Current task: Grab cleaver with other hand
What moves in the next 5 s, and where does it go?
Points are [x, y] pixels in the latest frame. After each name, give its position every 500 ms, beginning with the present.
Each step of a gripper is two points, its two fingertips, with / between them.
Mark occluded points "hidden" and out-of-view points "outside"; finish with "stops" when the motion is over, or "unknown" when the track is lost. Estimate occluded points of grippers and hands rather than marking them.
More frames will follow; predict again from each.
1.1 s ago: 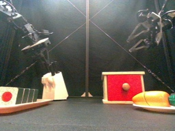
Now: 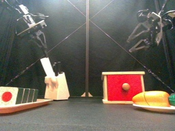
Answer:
white cleaver with black handle: [47, 65] [43, 59] [42, 54] [49, 49] [65, 42] [68, 42] [70, 38] [75, 27] [76, 23] [72, 36] [74, 33]
left gripper: [46, 49]/[43, 50] [41, 42]/[38, 43] [39, 35]/[36, 37] [44, 29]/[41, 31] [55, 22]/[52, 24] [55, 20]/[53, 22] [57, 17]/[55, 19] [62, 9]/[60, 11] [62, 7]/[60, 10] [60, 18]/[58, 21] [62, 16]/[60, 19]
right gripper: [127, 41]/[130, 51] [127, 41]/[130, 51] [127, 41]/[130, 51] [127, 41]/[130, 51] [126, 35]/[126, 47] [120, 29]/[119, 42] [111, 26]/[110, 40] [102, 22]/[102, 38] [92, 19]/[96, 37] [105, 31]/[113, 43] [102, 28]/[107, 42]

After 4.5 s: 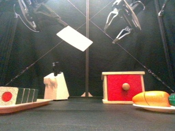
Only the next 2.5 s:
white cleaver with black handle: [72, 36] [74, 33] [75, 30] [78, 29] stops
left gripper: [60, 18]/[58, 21] [62, 16]/[60, 19] [63, 14]/[61, 17] [65, 14]/[63, 17] stops
right gripper: [105, 31]/[113, 43] [102, 28]/[107, 42] [100, 26]/[100, 40] [96, 23]/[95, 38] [91, 26]/[92, 36] [89, 29]/[91, 31]

